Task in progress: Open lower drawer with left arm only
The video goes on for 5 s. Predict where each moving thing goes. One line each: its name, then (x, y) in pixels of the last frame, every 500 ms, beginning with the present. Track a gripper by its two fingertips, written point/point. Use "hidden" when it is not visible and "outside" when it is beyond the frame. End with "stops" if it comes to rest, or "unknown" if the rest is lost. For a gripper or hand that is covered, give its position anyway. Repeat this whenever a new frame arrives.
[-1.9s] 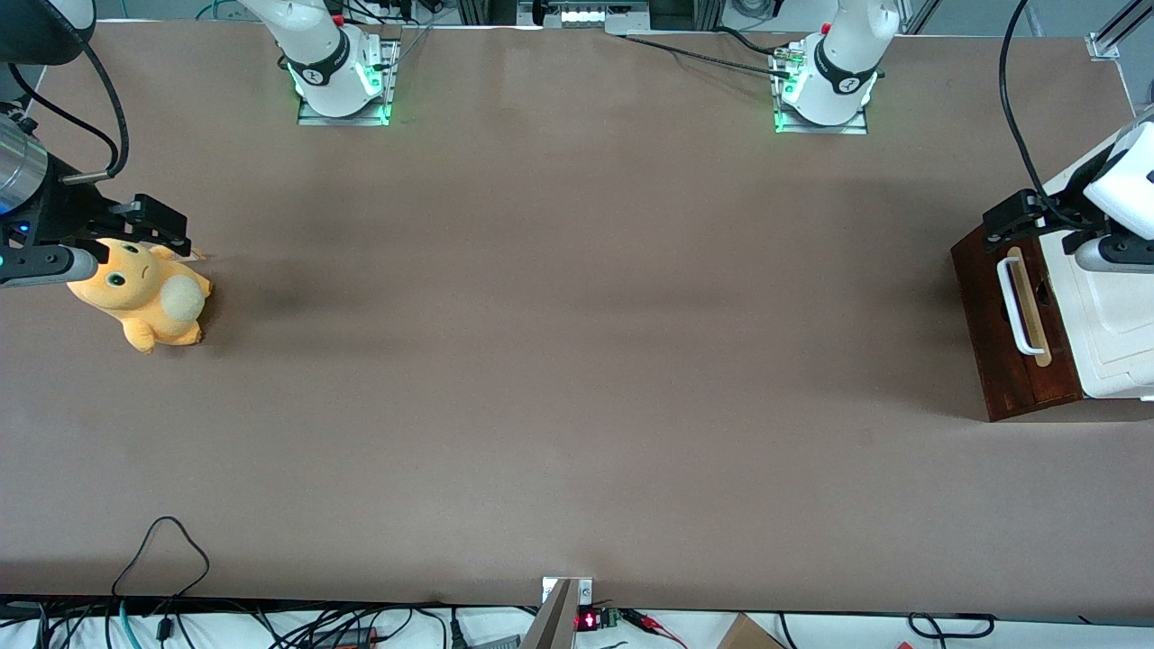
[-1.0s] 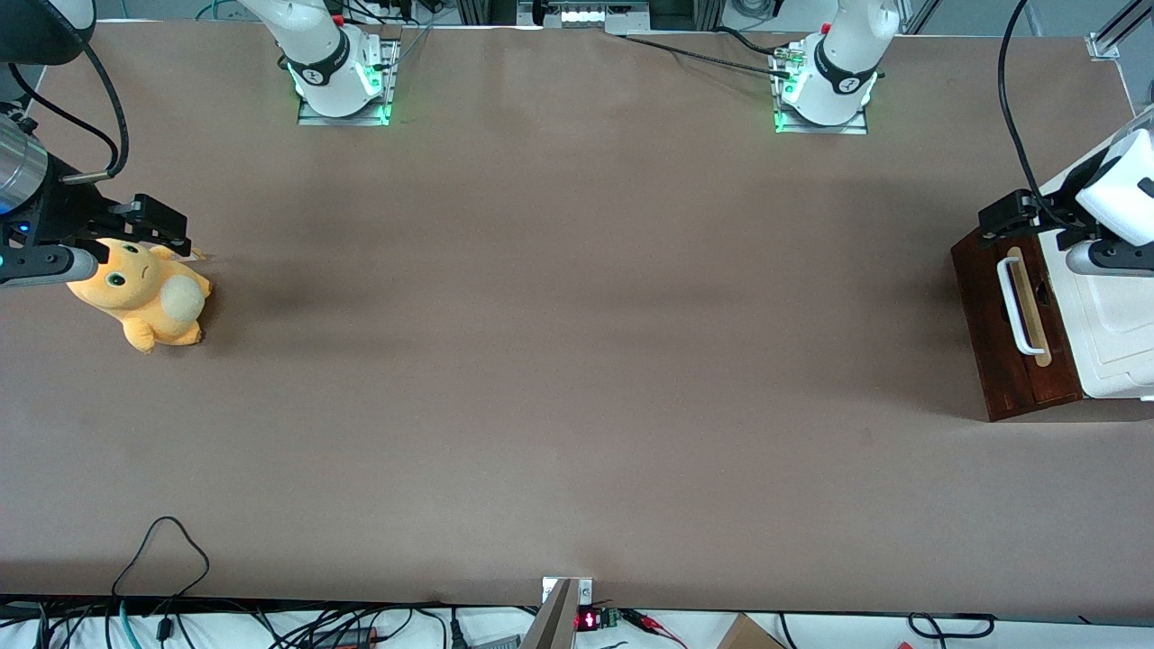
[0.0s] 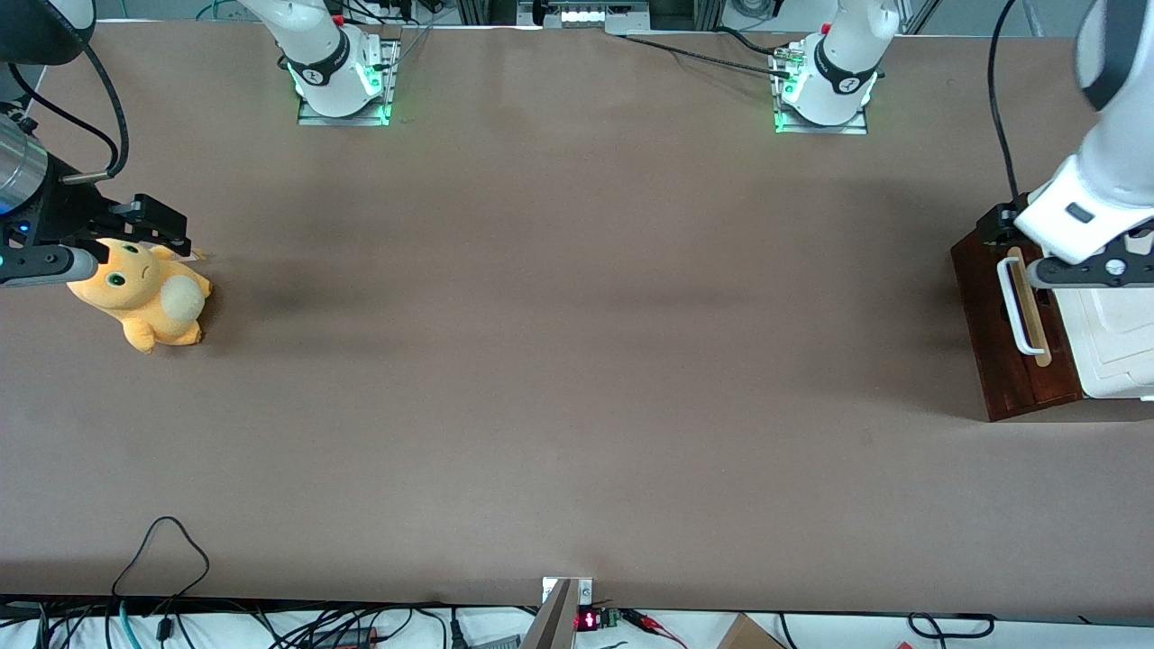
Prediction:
gripper: (996, 246)/(1082, 243) (989, 264)/(1072, 248) (962, 267)/(1022, 242) (958, 277)/(999, 257) (956, 284)/(987, 267) (979, 296)/(1008, 279) (993, 302)/(1021, 287) (1004, 303)/(1029, 290) (1010, 303)/(1032, 291) (1017, 303)/(1036, 293) (1021, 303)/(1037, 294)

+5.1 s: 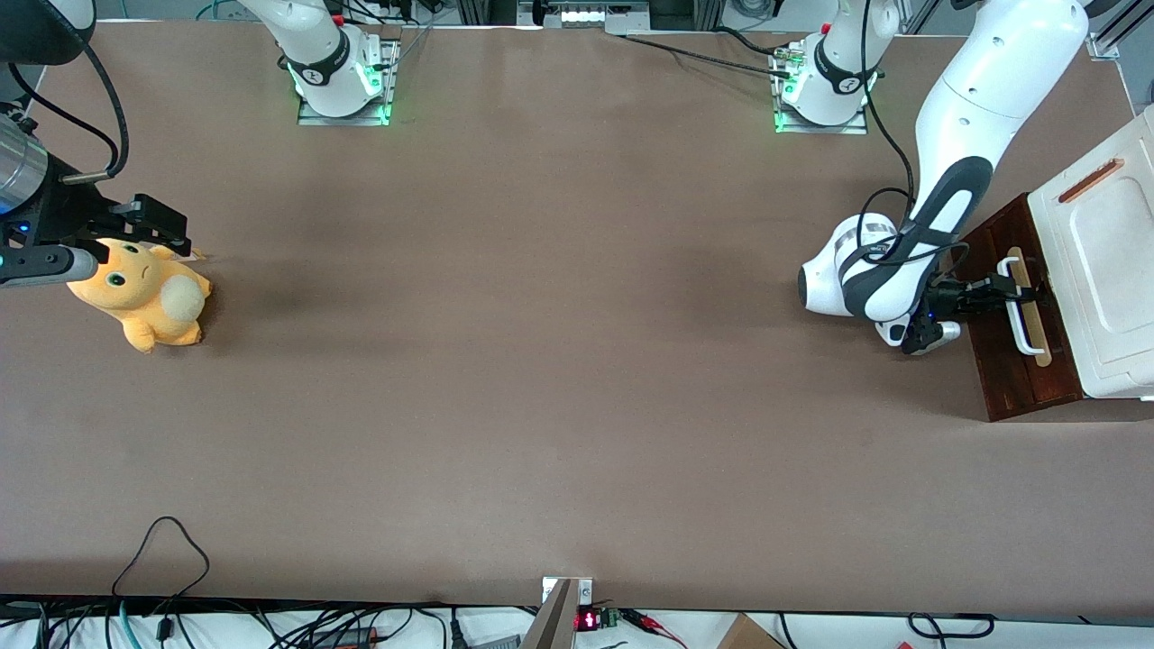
lower wooden drawer with white handle: (1073, 306) (1073, 306) (1073, 306) (1060, 307) (1047, 308) (1034, 308) (1019, 309) (1008, 310) stops
gripper: (1022, 302)/(1037, 295) (1024, 301)/(1034, 296) (1026, 301)/(1033, 297) (1025, 301)/(1031, 298) (1008, 304)/(1015, 301) (985, 307)/(992, 303) (963, 309)/(970, 305) (955, 310)/(961, 307) (933, 320)/(947, 314) (905, 325)/(942, 309) (885, 322)/(941, 307)

